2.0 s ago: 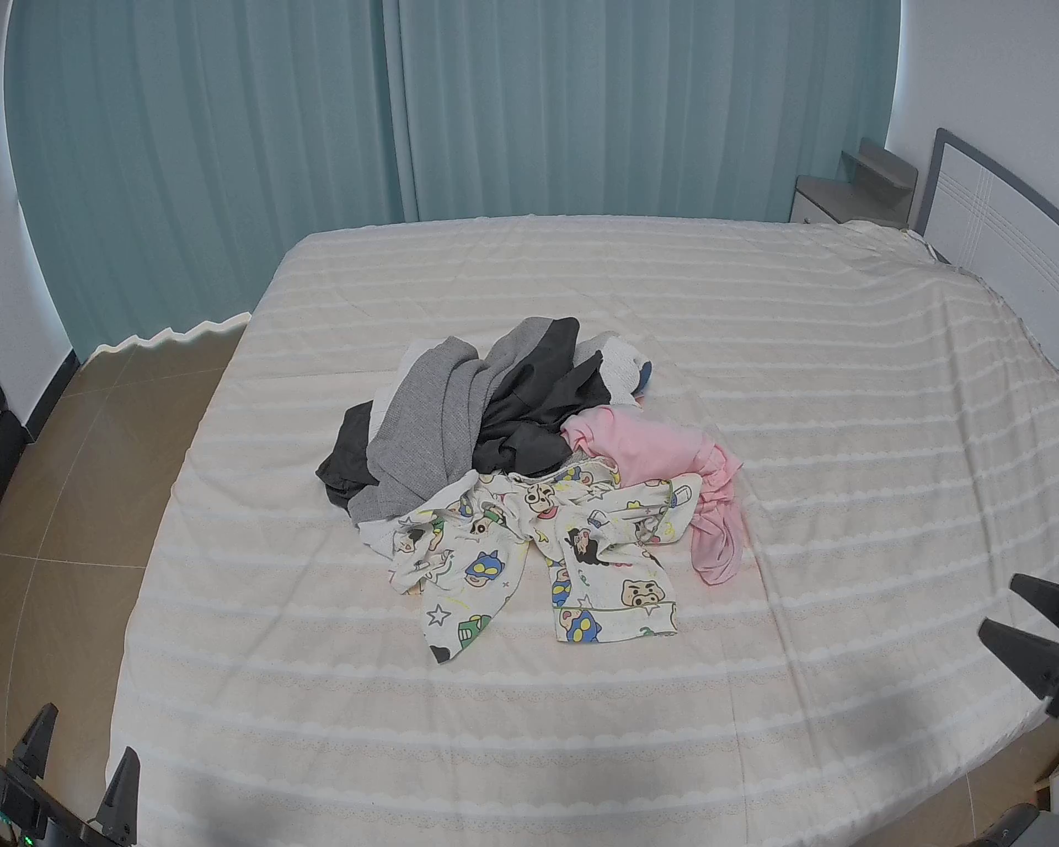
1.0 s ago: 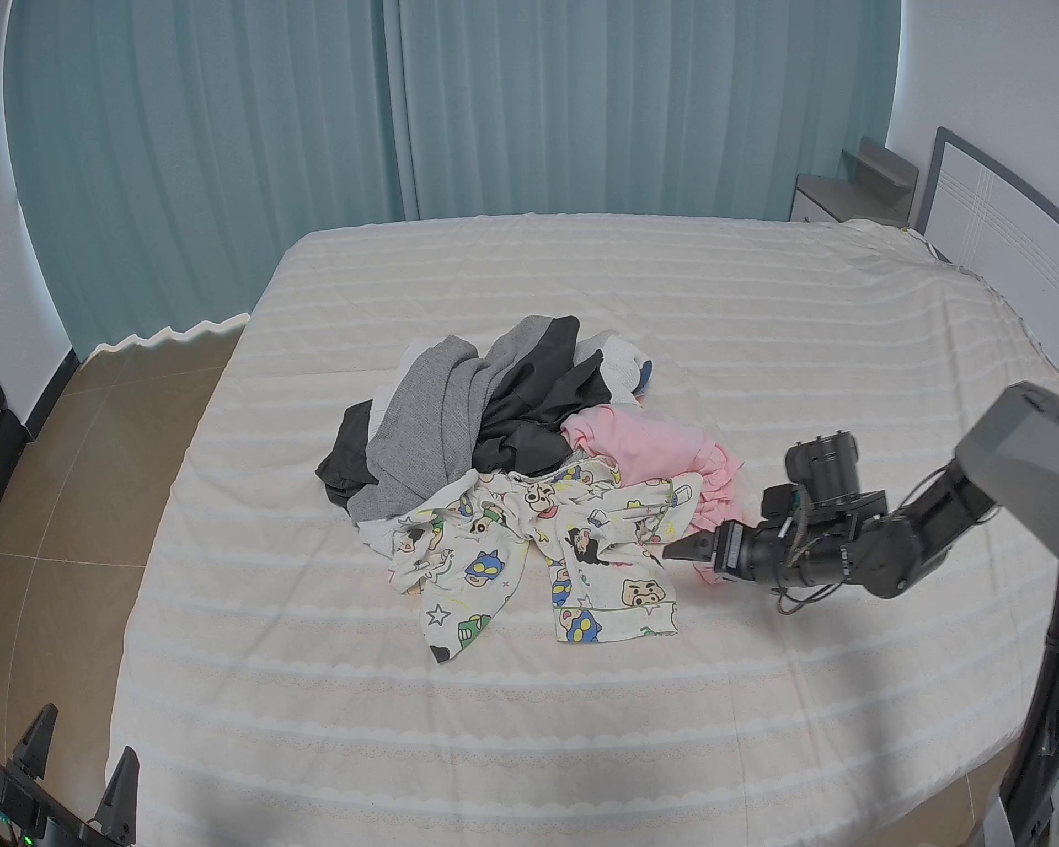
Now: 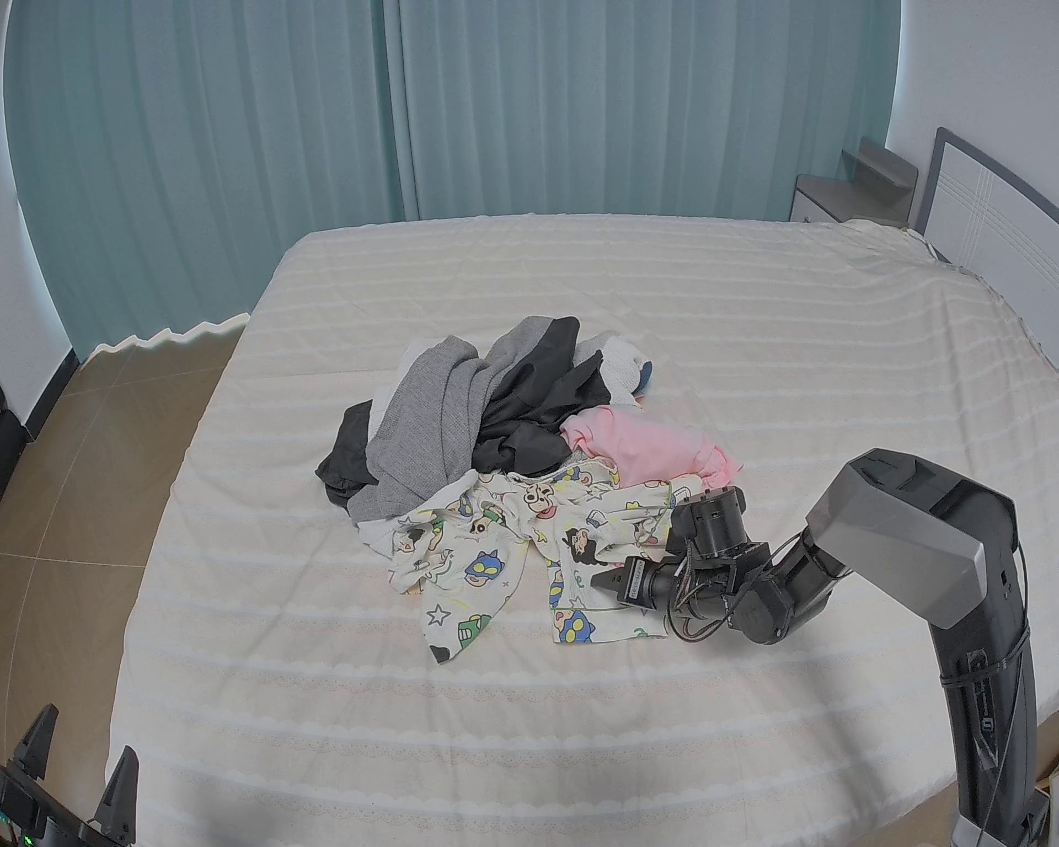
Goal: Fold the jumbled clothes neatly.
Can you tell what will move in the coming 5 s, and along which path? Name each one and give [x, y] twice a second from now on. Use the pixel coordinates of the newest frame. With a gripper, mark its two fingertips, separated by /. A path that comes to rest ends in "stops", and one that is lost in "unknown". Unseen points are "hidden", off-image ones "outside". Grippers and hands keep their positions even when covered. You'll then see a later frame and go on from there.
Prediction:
cartoon-print pajama shirt: [539, 546] [541, 548] [542, 550] [544, 553] [544, 554] [544, 554] [546, 556] [553, 552] [556, 547] [567, 549] [586, 529]
robot's left gripper: [54, 713]/[126, 754] [53, 712]/[126, 754] [52, 711]/[127, 755] [53, 711]/[127, 755] [53, 711]/[128, 755] [53, 711]/[127, 755] [33, 695]/[103, 740] [84, 656]/[147, 724] [230, 702]/[296, 773] [329, 668]/[397, 741] [416, 664]/[486, 736]
robot's right gripper: [591, 573]/[629, 584] [624, 597]/[627, 597] [652, 630]/[656, 630] [636, 614]/[644, 615] [582, 593]/[645, 601] [581, 602]/[598, 604] [590, 594]/[593, 594] [596, 574]/[599, 574] [619, 496]/[623, 496] [631, 403]/[635, 404] [646, 338]/[649, 340]

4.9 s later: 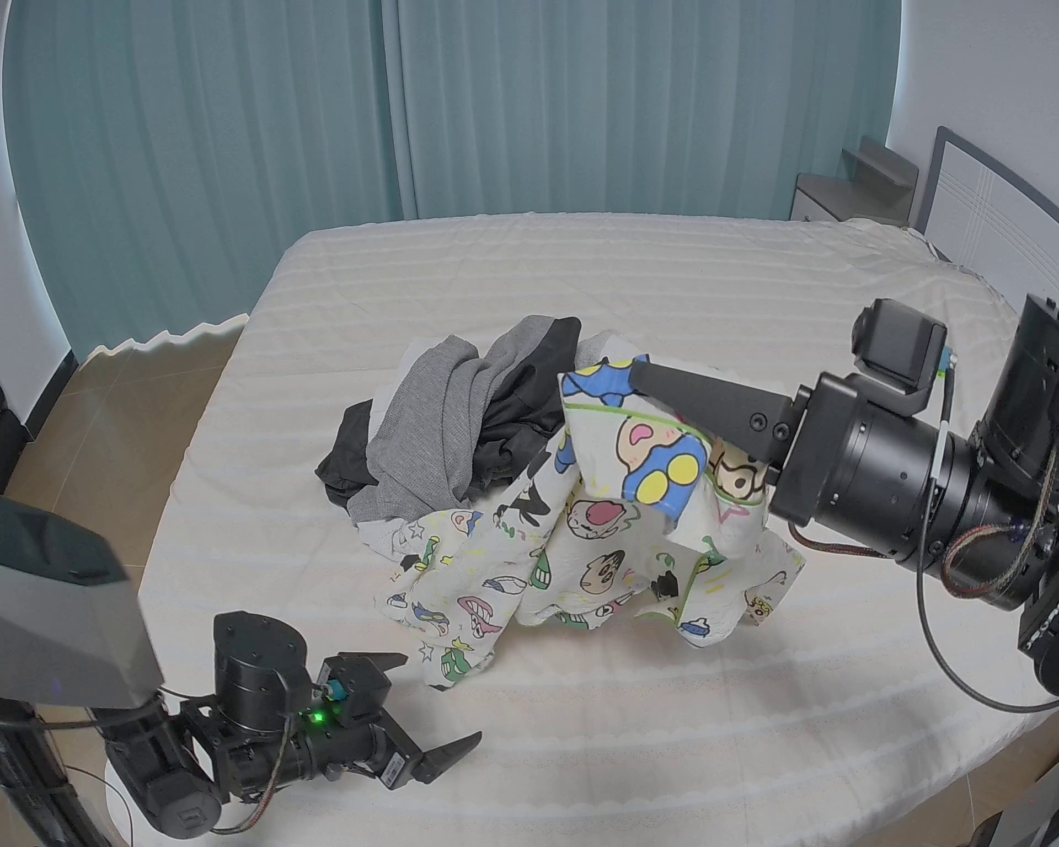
cartoon-print pajama shirt: [586, 533] [589, 516] [585, 516] [581, 521] [581, 519] [587, 519] [591, 521] [600, 525] [601, 527] [601, 530] [609, 538]
robot's left gripper: [402, 659]/[472, 731] [441, 710]/[508, 775] [479, 684]/[570, 722] [530, 695]/[630, 722] [503, 644]/[596, 650] [448, 646]/[540, 651] [410, 640]/[501, 644] [378, 657]/[471, 666] [394, 640]/[486, 648] [416, 650]/[423, 651] [377, 631]/[381, 631]
robot's right gripper: [645, 347]/[648, 349] [637, 285]/[640, 288] [623, 280]/[626, 282] [617, 292]/[620, 295] [616, 295]/[620, 297] [635, 293]/[639, 296] [646, 300]/[649, 303] [664, 299]/[667, 302] [661, 308]/[664, 310] [662, 309]/[666, 312] [713, 324]/[716, 327]

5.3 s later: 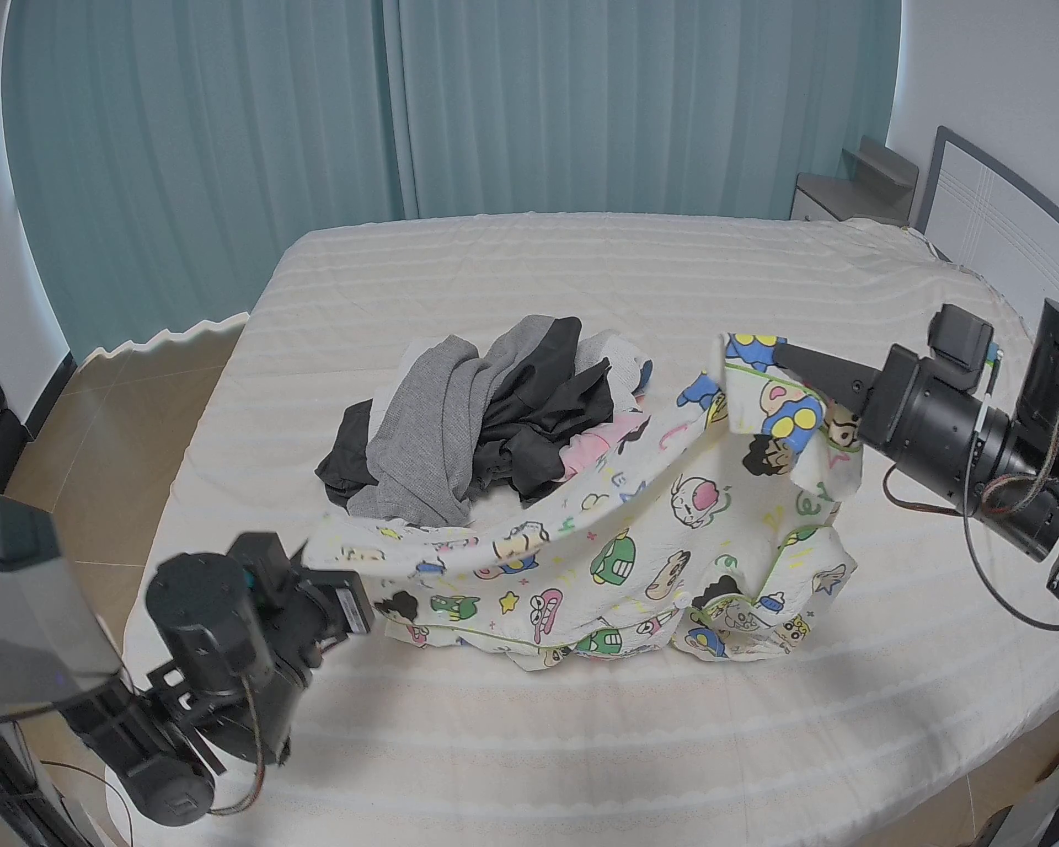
cartoon-print pajama shirt: [616, 543] [613, 419] [606, 365] [601, 379] [599, 403] [600, 413] [603, 421] [608, 431] [607, 430] [606, 429] [610, 445]
robot's left gripper: [320, 529]/[325, 529] [227, 312]/[232, 310] [134, 199]/[138, 196] [113, 251]/[116, 248] [106, 270]/[110, 267] [98, 266]/[102, 263] [103, 279]/[106, 276] [108, 286]/[112, 284] [107, 291]/[111, 288] [106, 294]/[109, 291] [92, 318]/[96, 316]
robot's right gripper: [787, 335]/[789, 337] [907, 253]/[908, 256] [1012, 174]/[1011, 178] [1019, 198]/[1017, 202] [1014, 220]/[1013, 223] [1022, 208]/[1021, 212] [1021, 215]/[1020, 218] [1017, 218]/[1016, 221] [1019, 217]/[1018, 220] [1022, 219]/[1020, 222] outside

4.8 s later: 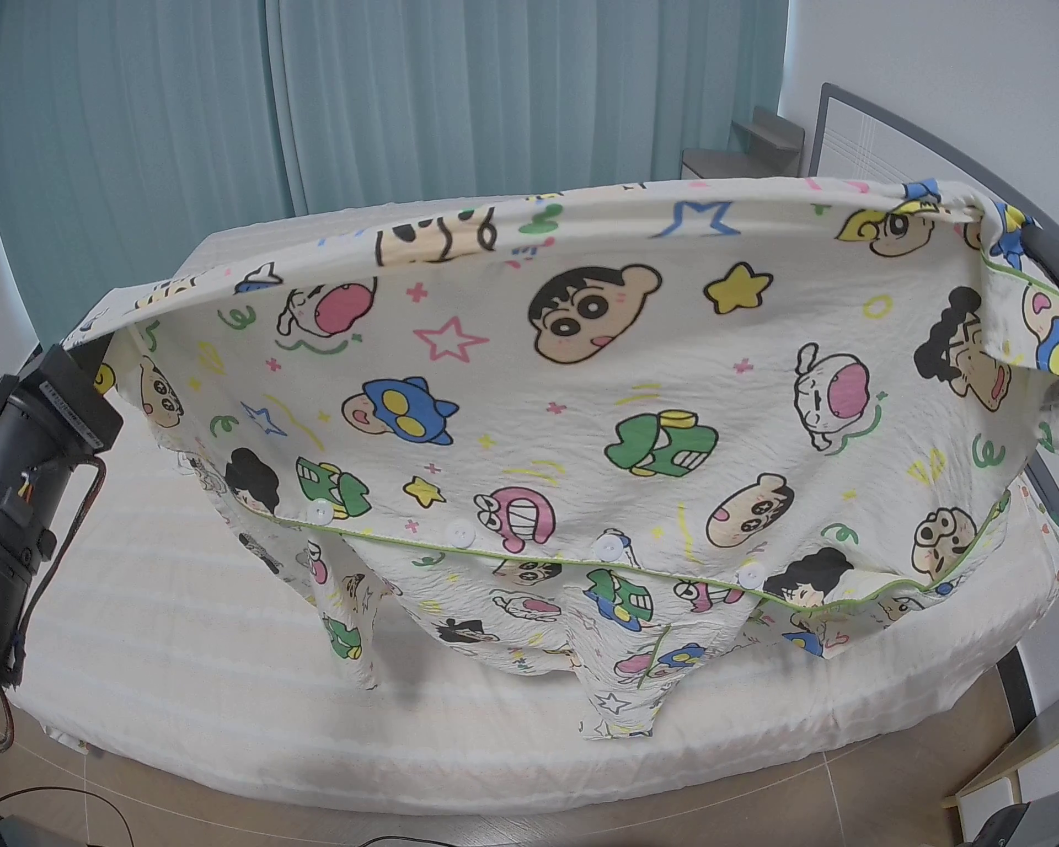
cartoon-print pajama shirt: [606, 433] [616, 462] [627, 455] [629, 479] [631, 537] [625, 548] [607, 554] [606, 594] [596, 622] [597, 632] [597, 640]
robot's left gripper: [96, 305]/[100, 302] [89, 336]/[92, 334] [77, 362]/[80, 360] [63, 370]/[66, 369] [113, 439]/[117, 438] [173, 445]/[177, 444] [252, 416]/[256, 415] [329, 424]/[333, 423] [347, 447]/[350, 446] [360, 467]/[367, 465] [324, 450]/[389, 429]
robot's right gripper: [1040, 212]/[1037, 215] outside outside outside [1048, 302]/[1047, 304] [956, 346]/[957, 348] [896, 343]/[898, 345] [820, 359]/[822, 360] [763, 386]/[766, 387] [737, 417]/[743, 420] [724, 411]/[772, 436]

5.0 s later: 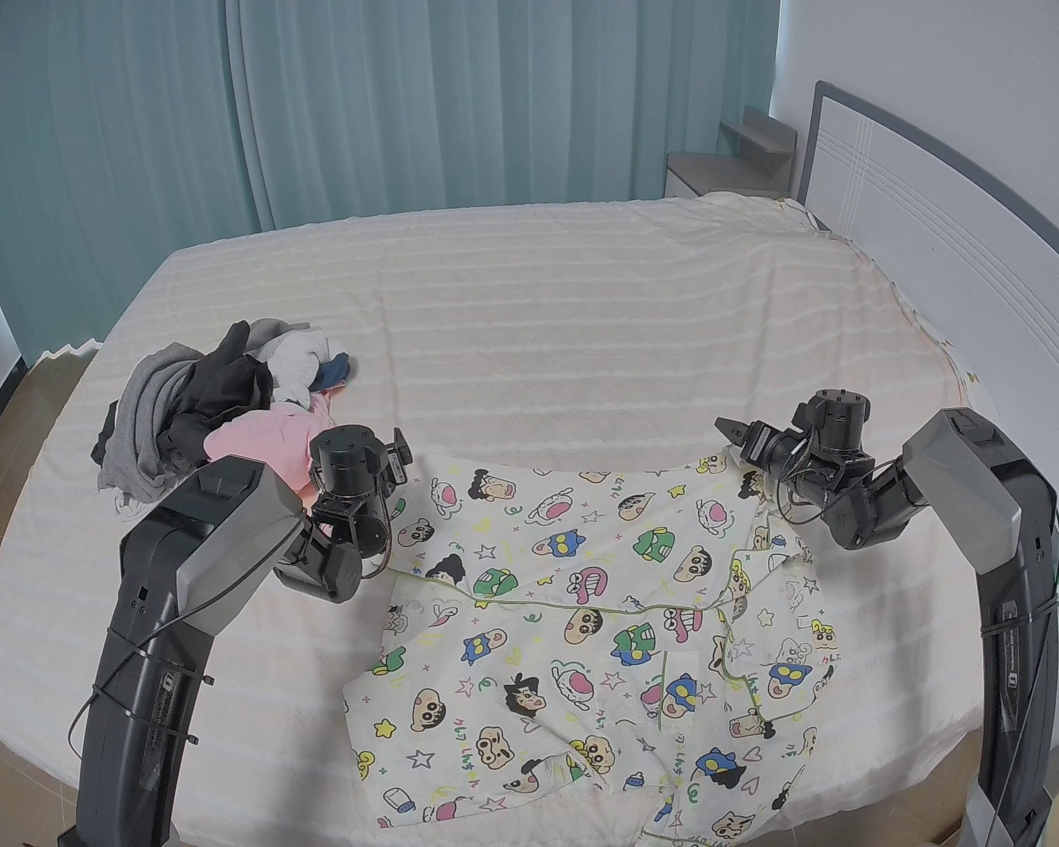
robot's left gripper: [324, 450]/[389, 429] [307, 470]/[375, 452] [281, 494]/[351, 471] [312, 590]/[374, 543] [303, 586]/[359, 530] [296, 585]/[350, 528] [293, 590]/[346, 534] [318, 614]/[376, 568] [342, 673]/[401, 628] [330, 723]/[388, 679] [346, 705]/[398, 654]
robot's right gripper: [724, 411]/[772, 436] [756, 420]/[791, 471] [781, 390]/[805, 454] [747, 426]/[773, 494] [728, 417]/[753, 483] [740, 394]/[771, 451] [754, 359]/[791, 409] [752, 374]/[795, 427] [806, 417]/[854, 469] [937, 423]/[974, 462] [992, 420]/[1020, 451]

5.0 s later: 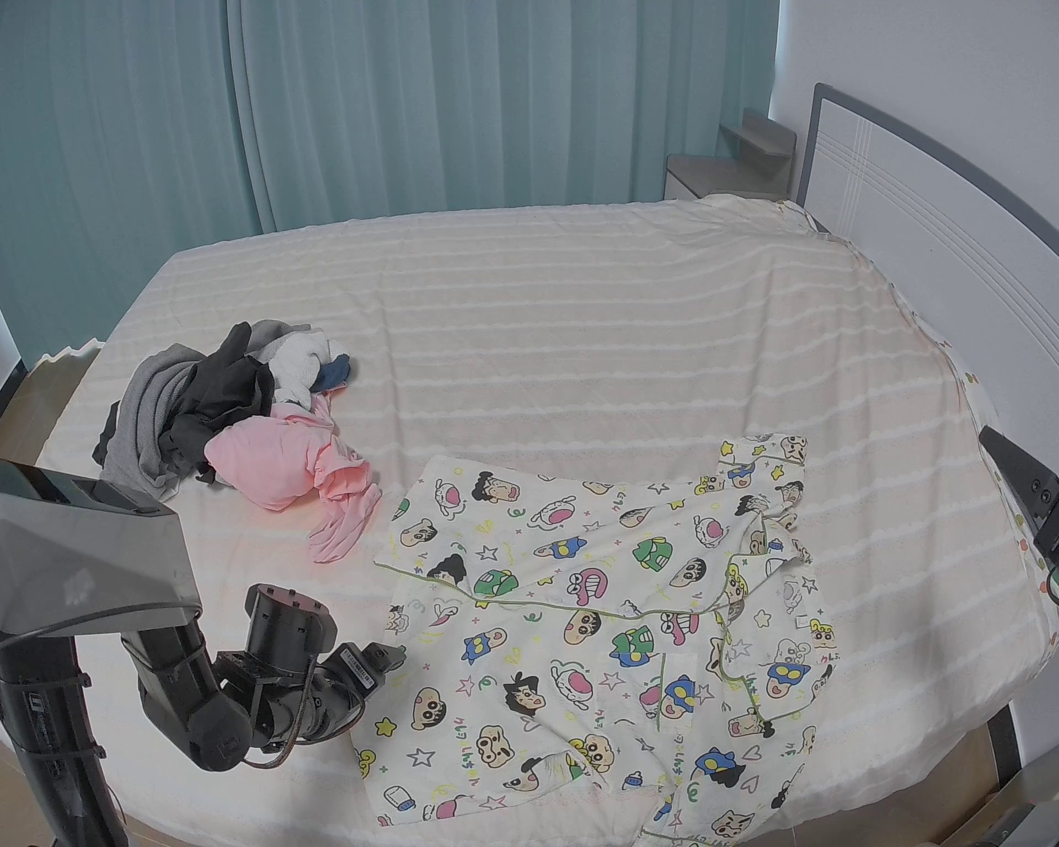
robot's left gripper: [346, 705]/[398, 654] [371, 666]/[375, 662] [357, 625]/[360, 623] [354, 608]/[356, 607] [315, 634]/[378, 597] [339, 729]/[410, 708] [357, 729]/[430, 721] [359, 754]/[432, 752] [390, 756]/[432, 756] [393, 766]/[397, 766] [366, 786]/[369, 786]

